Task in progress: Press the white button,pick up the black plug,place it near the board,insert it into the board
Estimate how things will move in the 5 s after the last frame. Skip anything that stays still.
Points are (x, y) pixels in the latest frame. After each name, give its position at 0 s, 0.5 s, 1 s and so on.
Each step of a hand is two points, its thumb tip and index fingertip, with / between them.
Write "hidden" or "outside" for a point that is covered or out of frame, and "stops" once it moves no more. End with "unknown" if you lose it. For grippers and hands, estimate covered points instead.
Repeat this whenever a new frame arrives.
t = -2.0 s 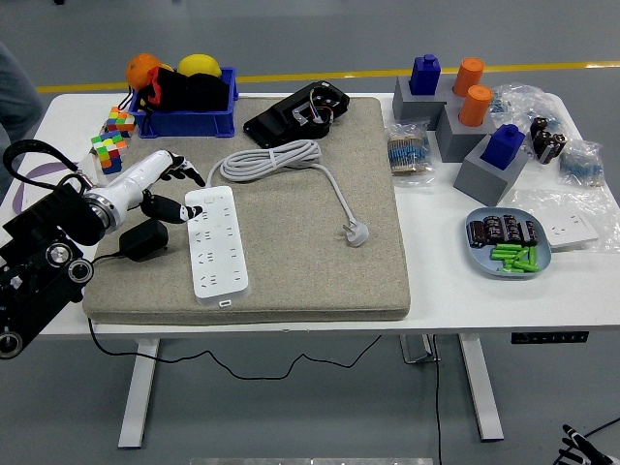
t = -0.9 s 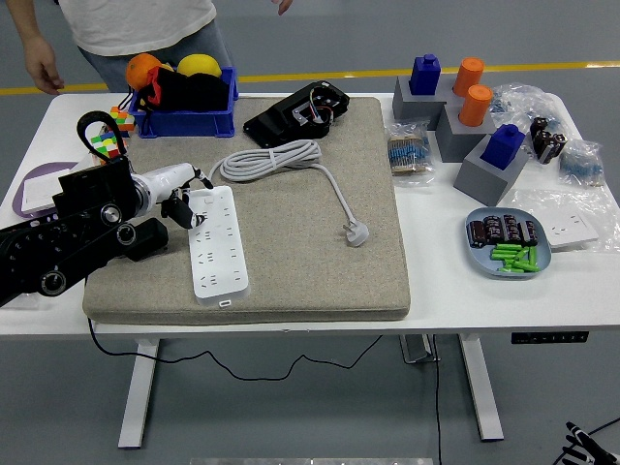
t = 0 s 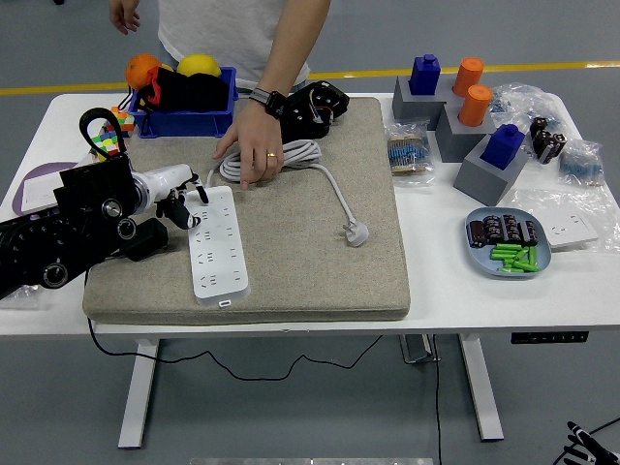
left robot hand: (199, 221)/(207, 202) (205, 222)/(212, 204) (203, 214)/(208, 197) (204, 218)/(210, 201) (202, 198)/(209, 180) (185, 195)/(193, 176) (153, 229)/(160, 204) (137, 249)/(140, 225) (139, 253)/(141, 226) (144, 252)/(146, 228) (151, 241)/(155, 219)
human hand on the left: (131, 26)/(137, 29) (147, 30)/(139, 38) (142, 35)/(135, 43) (145, 36)/(139, 43) (145, 38)/(138, 45) (147, 37)/(140, 45) stops
human hand on the right: (215, 157)/(244, 188) (212, 184)/(239, 215) stops

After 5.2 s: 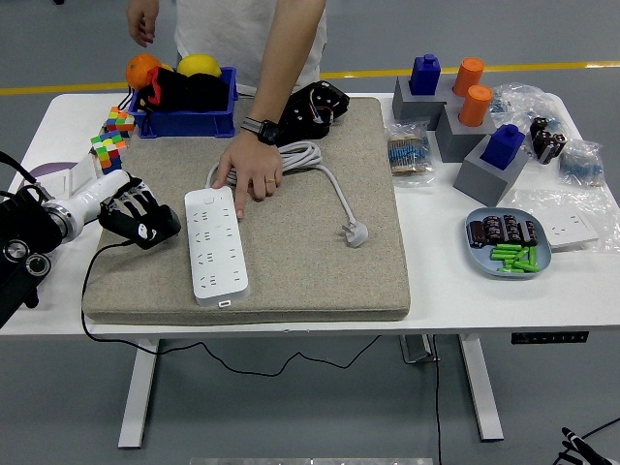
black plug adapter: (157, 227) (183, 218) (194, 227) (192, 227) (190, 226) (187, 223) stops
left robot hand: (154, 234)/(159, 212) (181, 226)/(188, 202) (193, 235)/(201, 210) (189, 235)/(197, 210) (185, 233)/(195, 209) (181, 232)/(192, 207) (178, 233)/(187, 208) (183, 231)/(191, 207) stops

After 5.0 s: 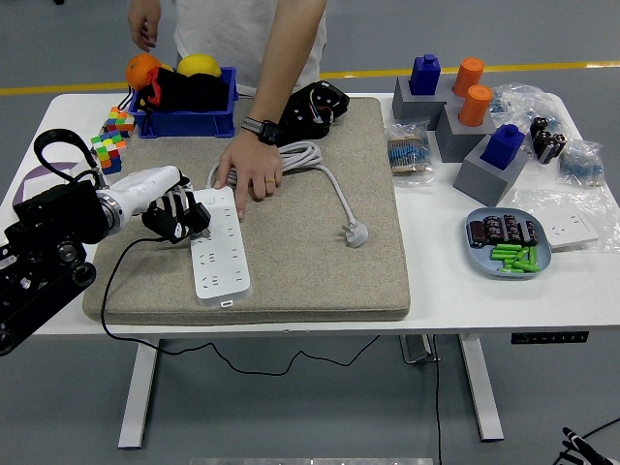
left robot hand: (187, 231)/(194, 208) (187, 237)/(193, 211) (189, 243)/(195, 215) (189, 245)/(197, 216) (190, 235)/(199, 211) (196, 227)/(207, 202) (199, 237)/(214, 201) (200, 241)/(215, 207) (204, 241)/(218, 211) (227, 239)/(235, 210) (238, 237)/(245, 210)

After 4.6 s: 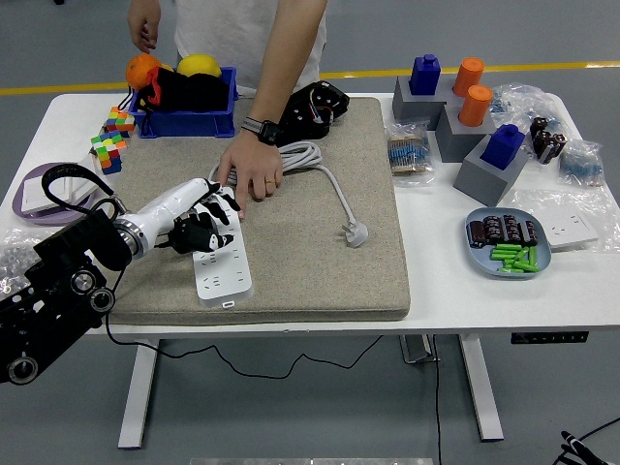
left robot hand: (232, 238)/(239, 209) (240, 237)/(247, 210) (252, 237)/(259, 212) (264, 226)/(272, 198) (222, 191)/(227, 163) (176, 185)/(176, 158) (167, 200)/(163, 170) (165, 202)/(160, 170) (166, 204)/(160, 168) (169, 206)/(161, 170) (172, 208)/(164, 173)
human hand on the right: (216, 188)/(241, 218) (216, 188)/(241, 218) (216, 188)/(241, 218) (216, 187)/(241, 217) (217, 176)/(252, 202) (219, 45)/(217, 54) outside outside outside outside outside

